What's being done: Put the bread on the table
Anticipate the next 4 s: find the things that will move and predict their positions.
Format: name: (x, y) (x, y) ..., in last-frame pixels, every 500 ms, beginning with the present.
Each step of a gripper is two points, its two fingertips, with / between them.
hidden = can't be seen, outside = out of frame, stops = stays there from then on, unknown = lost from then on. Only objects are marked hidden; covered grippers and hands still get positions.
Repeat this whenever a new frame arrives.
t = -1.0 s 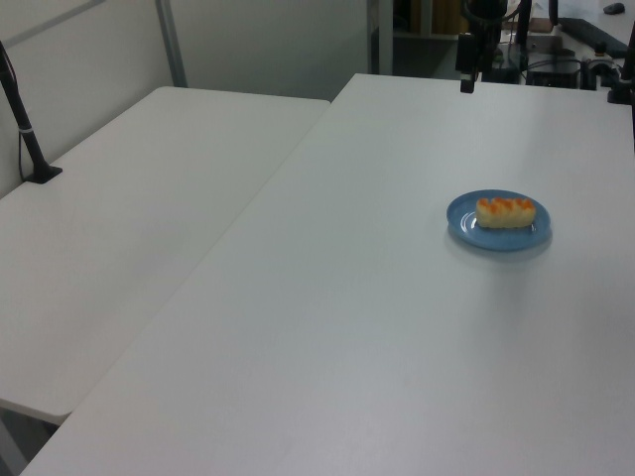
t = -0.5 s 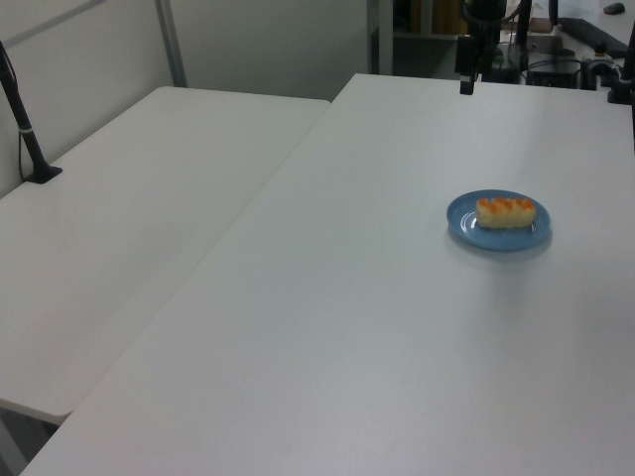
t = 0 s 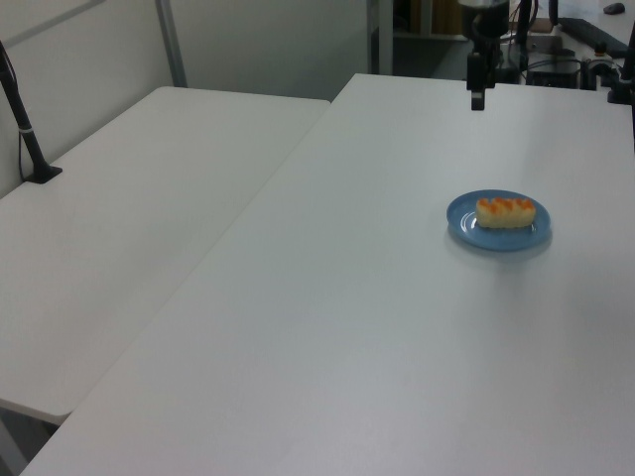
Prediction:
bread with orange top: (505, 213) (505, 213) (505, 213) (504, 208) (490, 202) (449, 219) (445, 268) (449, 288) (449, 288)
black robot gripper: (477, 109)/(490, 87) (497, 182)/(502, 155) (507, 219)/(507, 197) (502, 224)/(503, 206) (487, 214)/(489, 197) (444, 232)/(450, 214) (441, 282)/(447, 262) (444, 280)/(452, 255) (432, 187)/(450, 162)

